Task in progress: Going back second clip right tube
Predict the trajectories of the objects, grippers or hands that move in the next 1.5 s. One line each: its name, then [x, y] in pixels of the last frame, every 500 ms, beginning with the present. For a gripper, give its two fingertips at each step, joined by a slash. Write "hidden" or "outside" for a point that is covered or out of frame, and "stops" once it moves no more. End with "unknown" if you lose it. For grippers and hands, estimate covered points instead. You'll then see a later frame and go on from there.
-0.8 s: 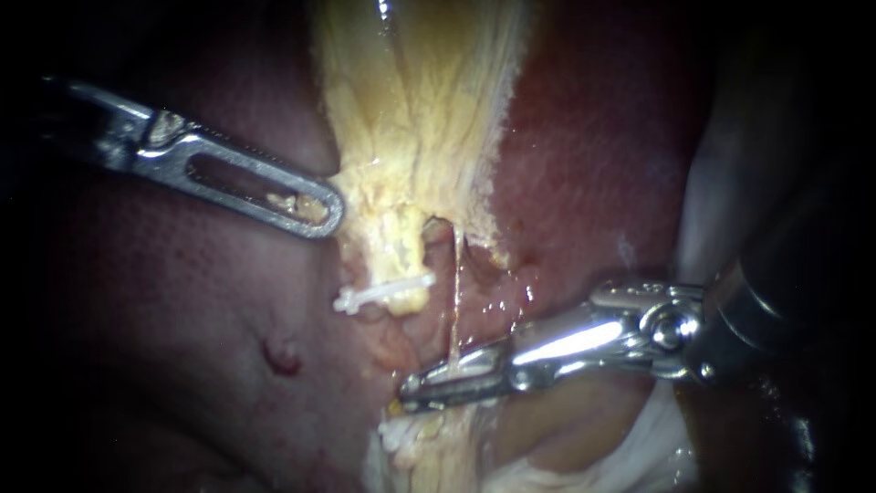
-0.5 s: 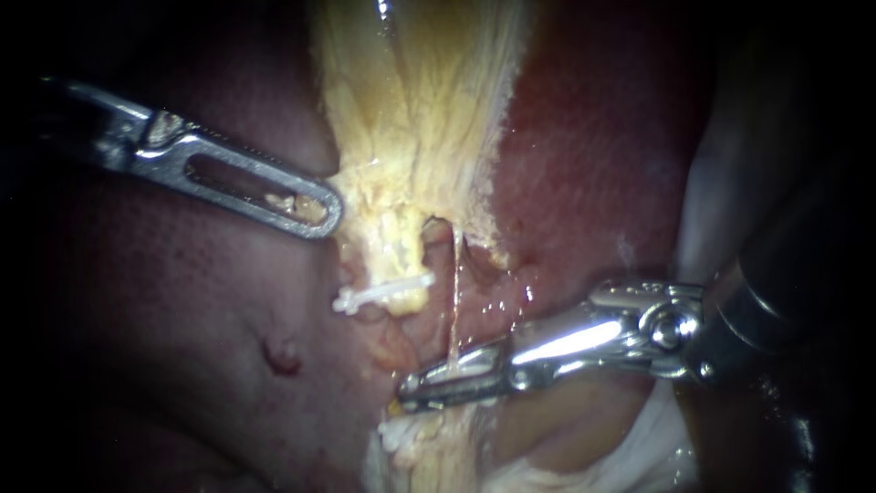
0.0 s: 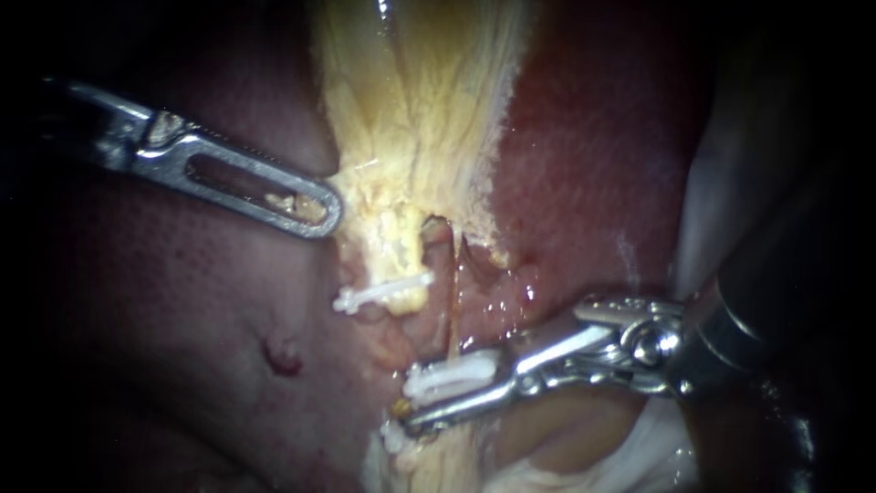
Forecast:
white surgical clip: [453, 382] [456, 376] [459, 370] [461, 366]
right gripper: [413, 374]/[409, 429] [453, 330]/[452, 396] [494, 287]/[495, 363] [526, 252]/[530, 337]

